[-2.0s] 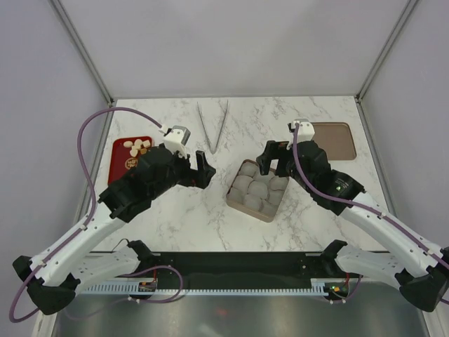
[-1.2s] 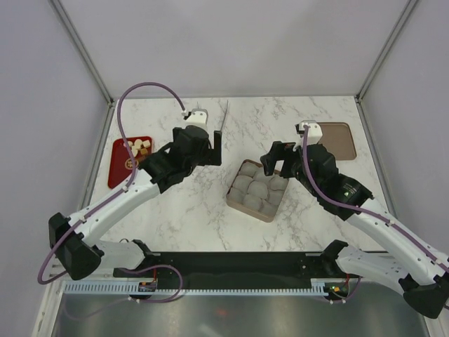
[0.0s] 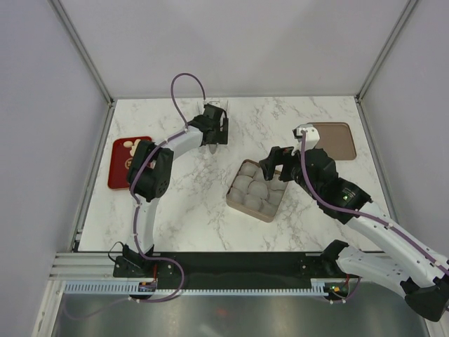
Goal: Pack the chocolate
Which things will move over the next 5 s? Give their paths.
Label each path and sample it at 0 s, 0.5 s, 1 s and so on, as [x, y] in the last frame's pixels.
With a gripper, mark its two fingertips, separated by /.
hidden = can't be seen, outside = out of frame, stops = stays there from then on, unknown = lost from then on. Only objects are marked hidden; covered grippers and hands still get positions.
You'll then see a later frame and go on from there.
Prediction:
metal tongs: [213, 127] [211, 129] [202, 141] [191, 167] [192, 167] [192, 167] [192, 167] [186, 161] [176, 154] [147, 151] [145, 159]
robot's left gripper: [204, 140]/[223, 140] [206, 143]/[220, 143] [197, 162]/[205, 162] [184, 187]/[201, 186] [184, 182]/[204, 180] [183, 178]/[204, 175] [184, 175]/[201, 172] [181, 169]/[195, 167] [172, 168]/[187, 166] [140, 163]/[154, 159] [137, 174]/[151, 169]
robot's right gripper: [261, 161]/[285, 158] [261, 163]/[284, 158] [261, 164]/[284, 159] [260, 168]/[282, 163] [261, 169]/[282, 165] [260, 169]/[282, 164] [261, 169]/[283, 164] [260, 169]/[282, 165] [261, 169]/[283, 164] stops

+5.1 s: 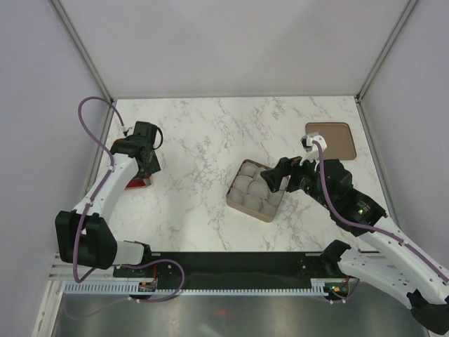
metal tongs: [145, 161] [146, 163] [147, 167] [145, 166] [173, 159] [221, 161] [249, 174] [265, 185] [265, 185] [264, 186] [245, 172]
dark square chocolate: hidden hidden hidden hidden hidden [237, 141] [266, 158] [282, 173] [281, 173] hidden hidden
robot's left gripper: [138, 176]/[151, 171] [140, 178]/[153, 174] [142, 180]/[151, 177] [141, 180]/[149, 178] [148, 160]/[155, 158] [219, 165]/[226, 167] [257, 186]/[264, 189] [260, 189]/[266, 192] [258, 188]/[265, 192] [255, 189]/[264, 194] [248, 184]/[258, 190]
robot's right gripper: [262, 172]/[284, 166] [263, 174]/[285, 167] [267, 172]/[289, 166] [267, 172]/[289, 166] [270, 170]/[293, 165] [291, 154]/[317, 153] [308, 150]/[334, 153] stops

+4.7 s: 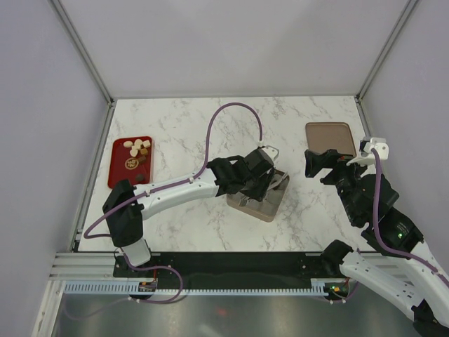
metal tongs: [264, 186] [235, 165] [177, 165] [143, 176] [142, 177] [143, 179] [144, 182] [142, 176] [172, 160] [239, 171] [247, 176]
dark round chocolate: [140, 178] hidden hidden hidden hidden hidden hidden hidden [189, 135] [256, 154] [263, 163]
robot's left gripper: [254, 190]/[265, 195] [239, 176]/[250, 181] [159, 170]/[170, 167] [136, 193]/[148, 189] [137, 189]/[150, 184] [138, 192]/[151, 186] [140, 191]/[149, 188] [140, 186]/[148, 184] [160, 162]/[168, 160] [235, 176]/[243, 178] [246, 182]/[253, 185]
robot's right gripper: [307, 150]/[334, 152] [302, 152]/[327, 154] [279, 164]/[302, 161] [268, 170]/[290, 164] [268, 170]/[289, 164] [267, 170]/[289, 164] [266, 170]/[288, 164] [264, 170]/[286, 164] [269, 166]/[292, 162] [295, 152]/[320, 152] [302, 151]/[328, 152]

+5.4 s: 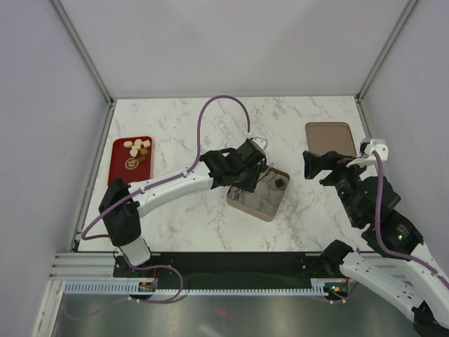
metal tongs: [253, 180] [246, 172] [202, 154] [141, 151] [140, 156] [140, 157] [140, 159] [141, 162] [138, 158] [162, 159] [222, 166]
dark round chocolate: [267, 170] hidden [262, 180] stops
brown rectangular chocolate: [142, 159] [142, 159] [142, 159] hidden hidden hidden hidden hidden hidden hidden [233, 153]
robot's left gripper: [246, 183]/[255, 187] [242, 181]/[253, 185] [191, 153]/[203, 153] [137, 170]/[149, 165] [140, 172]/[152, 167] [139, 173]/[150, 168] [139, 175]/[150, 171] [140, 176]/[149, 172] [134, 170]/[143, 166] [156, 161]/[164, 159] [220, 172]/[227, 173]
robot's right gripper: [305, 151]/[331, 152] [304, 151]/[330, 152] [290, 156]/[315, 155] [277, 163]/[301, 159] [276, 163]/[300, 159] [276, 164]/[299, 159] [277, 164]/[300, 159] [278, 163]/[302, 159] [276, 164]/[299, 160] [278, 163]/[302, 160] [285, 160]/[310, 158]

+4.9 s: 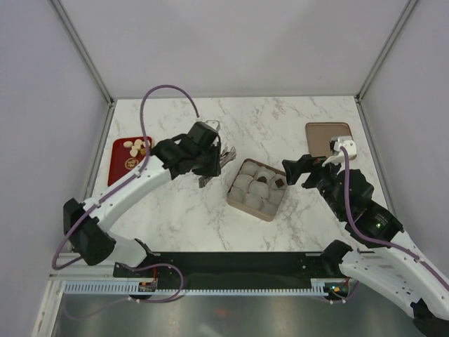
metal tongs: [218, 166] [233, 166] [238, 174] [239, 171] [216, 161] [151, 150] [128, 153] [140, 153] [140, 155] [139, 152] [136, 149]
brown rectangular chocolate: [229, 152] [244, 154] [249, 164] [248, 169] stops
robot's left gripper: [211, 170]/[219, 171] [227, 170]/[235, 172] [232, 177]/[241, 179] [231, 176]/[242, 179] [226, 160]/[238, 163] [142, 157]/[154, 152] [128, 171]/[139, 165] [137, 165]/[147, 160] [139, 168]/[148, 164] [139, 166]/[148, 161] [137, 164]/[143, 161]

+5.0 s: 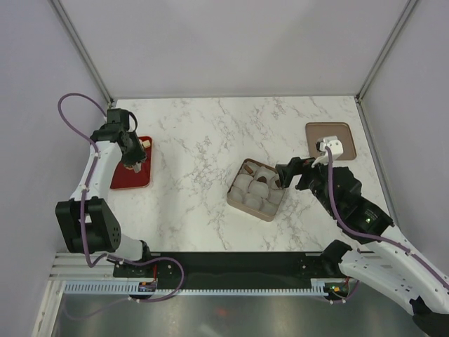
metal tongs: [135, 149] [146, 150] [225, 172] [250, 191] [257, 195] [256, 194] [229, 175] [172, 145] [137, 151] [137, 159] [137, 161]
caramel square chocolate: hidden hidden [243, 157] [269, 181] [276, 184] [276, 199] stops
robot's left gripper: [136, 164]/[143, 161] [143, 156]/[150, 154] [220, 176]/[227, 178] [243, 195]/[250, 198] [250, 199]/[257, 202] [250, 202]/[258, 205] [243, 182]/[252, 186] [155, 157]/[167, 153] [135, 168]/[146, 164] [134, 176]/[145, 172] [134, 176]/[144, 172]
robot's right gripper: [277, 165]/[302, 161] [277, 161]/[302, 157] [293, 154]/[319, 153] [295, 154]/[322, 154] [297, 154]/[324, 154] [295, 154]/[322, 154] [291, 155]/[317, 154] [281, 159]/[306, 157] [278, 163]/[301, 159] stops

